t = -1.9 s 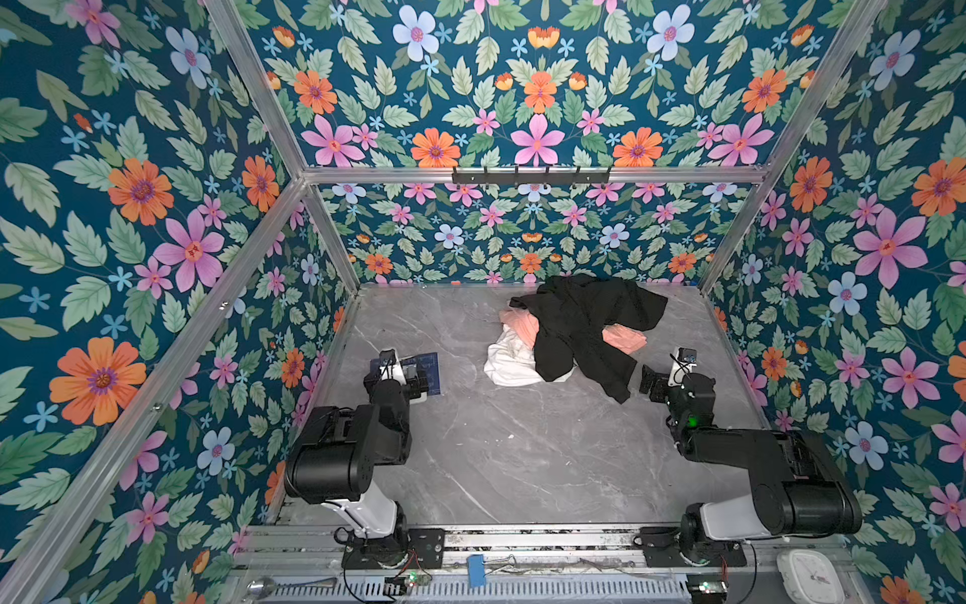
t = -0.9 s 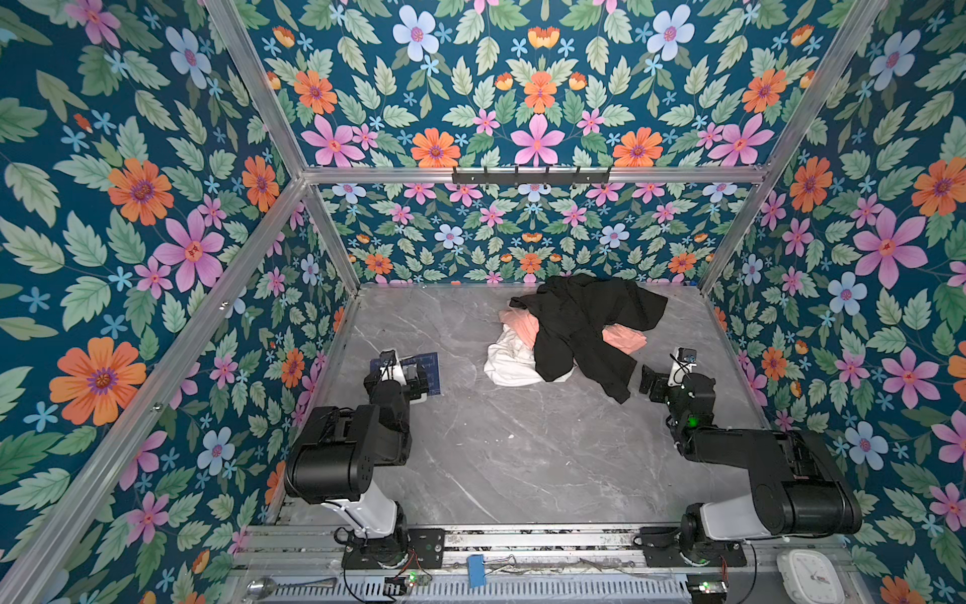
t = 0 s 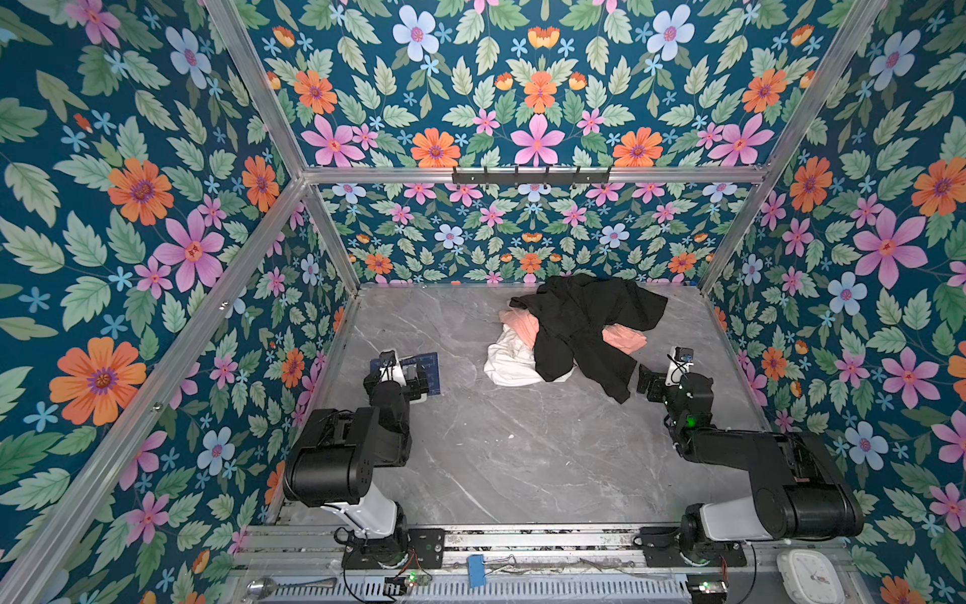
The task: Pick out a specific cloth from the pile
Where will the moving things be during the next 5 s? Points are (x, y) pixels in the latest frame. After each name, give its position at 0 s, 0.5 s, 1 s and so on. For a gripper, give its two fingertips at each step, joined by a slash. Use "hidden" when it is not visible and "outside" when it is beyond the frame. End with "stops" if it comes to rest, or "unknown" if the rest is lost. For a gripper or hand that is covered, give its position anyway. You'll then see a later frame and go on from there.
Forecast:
robot's left gripper: (378, 368)/(416, 362) (383, 353)/(422, 347) (403, 333)/(442, 328) (438, 334)/(473, 331) (461, 338)/(489, 334) (483, 356)/(501, 351) (496, 355)/(509, 350) (501, 349)/(505, 348) (503, 346)/(504, 346) (505, 335)/(506, 335) (511, 317)/(512, 317)
robot's right gripper: (642, 366)/(679, 370) (651, 348)/(690, 354) (633, 348)/(668, 354) (603, 355)/(634, 358) (583, 352)/(612, 351) (574, 354)/(602, 352) (574, 357)/(602, 355) (576, 356)/(604, 353) (578, 351)/(608, 348) stops

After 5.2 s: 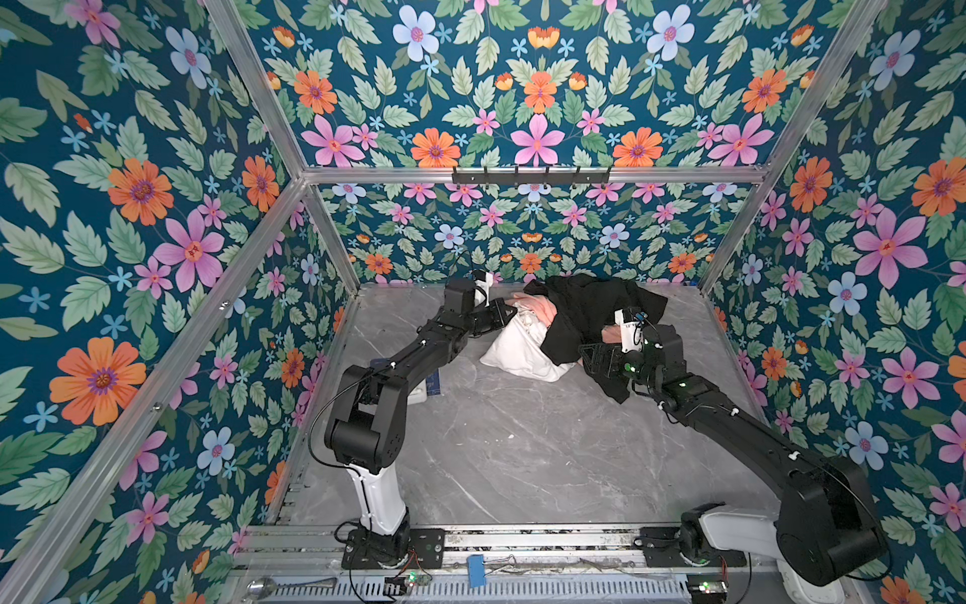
white cloth: (528, 346) (531, 340) (535, 336) (539, 331) (545, 324) (553, 318) (557, 313) (554, 306) (547, 301) (544, 295) (538, 284)
black cloth: (593, 322) (596, 320) (600, 320) (604, 320) (608, 321) (613, 322) stops
pink printed cloth: (575, 325) (578, 322) (582, 322) (584, 320) (587, 319) stops
robot's left gripper: (517, 310)/(517, 310) (528, 302)/(528, 302) (535, 296)/(535, 296) (538, 288)/(539, 288) (541, 275)/(541, 275) (540, 269)/(540, 269) (541, 257)/(542, 257) (542, 235)/(543, 235) (543, 217)/(544, 217) (534, 198)/(534, 198) (527, 183)/(527, 183)
robot's right gripper: (580, 348)/(610, 346) (583, 349)/(613, 349) (584, 348)/(615, 348) (585, 346)/(615, 345) (586, 347)/(617, 346) (587, 347)/(618, 345) (592, 340)/(624, 339) (599, 334)/(633, 331) (602, 332)/(637, 329) (602, 332)/(636, 328) (590, 335)/(622, 327)

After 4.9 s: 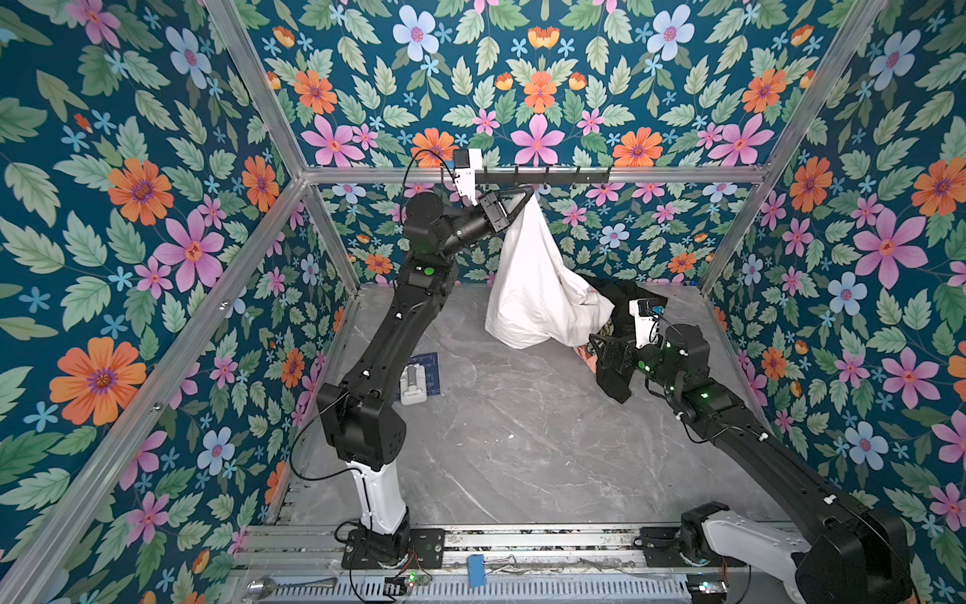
white cloth: (540, 285) (522, 276) (520, 272) (507, 279) (492, 296) (504, 291) (534, 313) (553, 330) (568, 357) (579, 387) (582, 407)
robot's left gripper: (530, 187)/(530, 187) (518, 160)/(518, 160) (509, 145)/(509, 145) (505, 140)/(506, 140) (505, 143)/(505, 143) (501, 154)/(502, 154) (496, 180)/(496, 180) (500, 216)/(500, 216) (524, 262)/(525, 262) (537, 303)/(538, 303) (541, 335)/(542, 335)
robot's right gripper: (591, 336)/(623, 328) (580, 334)/(609, 321) (569, 340)/(595, 315) (556, 319)/(577, 293) (533, 331)/(537, 323) (544, 325)/(545, 324) (568, 314)/(569, 313) (591, 310)/(591, 309) (604, 325)/(605, 323) (613, 351)/(614, 349) (614, 369)/(615, 367)

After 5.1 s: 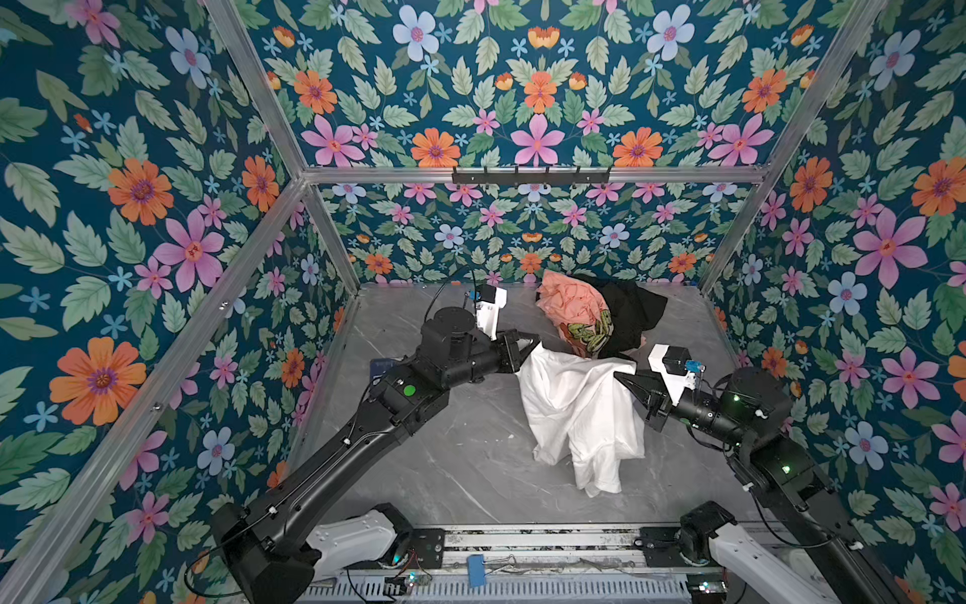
white cloth: (583, 411) (567, 427) (558, 439) (554, 440) stops
robot's left gripper: (540, 340)/(540, 340) (532, 370)/(532, 370) (521, 403)/(522, 403) (508, 432)/(508, 432) (499, 452)/(500, 452) (494, 462)/(495, 462) (494, 464)/(494, 464) (489, 447)/(505, 445) (469, 422)/(502, 424) (438, 386)/(478, 382) (397, 380)/(438, 374)
robot's right gripper: (613, 372)/(614, 371) (593, 391)/(594, 390) (575, 398)/(576, 396) (568, 404)/(569, 403) (568, 407)/(569, 406) (565, 406)/(566, 405) (563, 407)/(567, 406) (564, 398)/(580, 391) (583, 387)/(610, 375) (627, 374)/(665, 370) (631, 370)/(668, 367)

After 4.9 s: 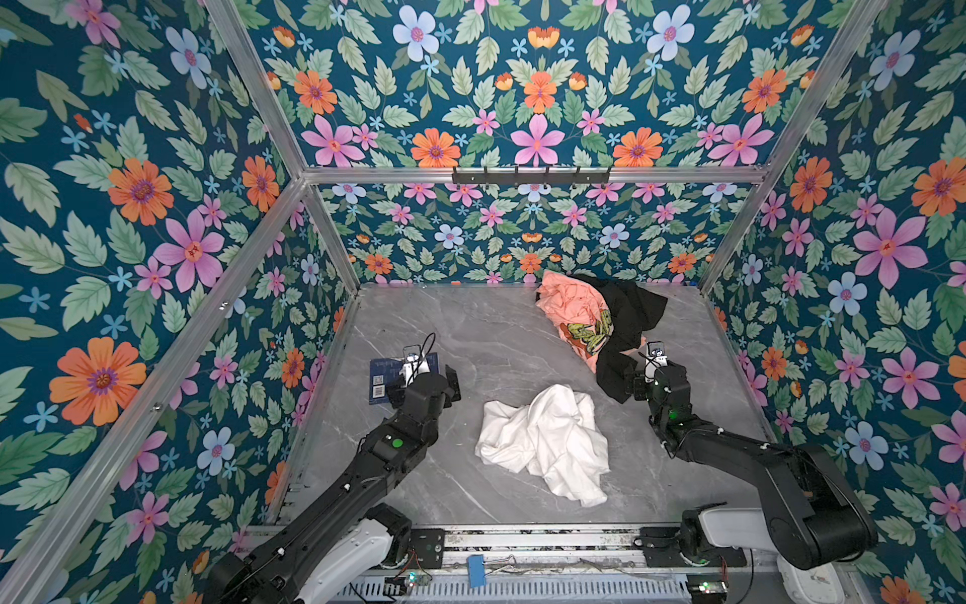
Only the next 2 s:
robot's left gripper: (405, 376)/(446, 369) (369, 393)/(406, 385) (368, 378)/(402, 369) (372, 371)/(410, 363) (375, 369)/(412, 362)

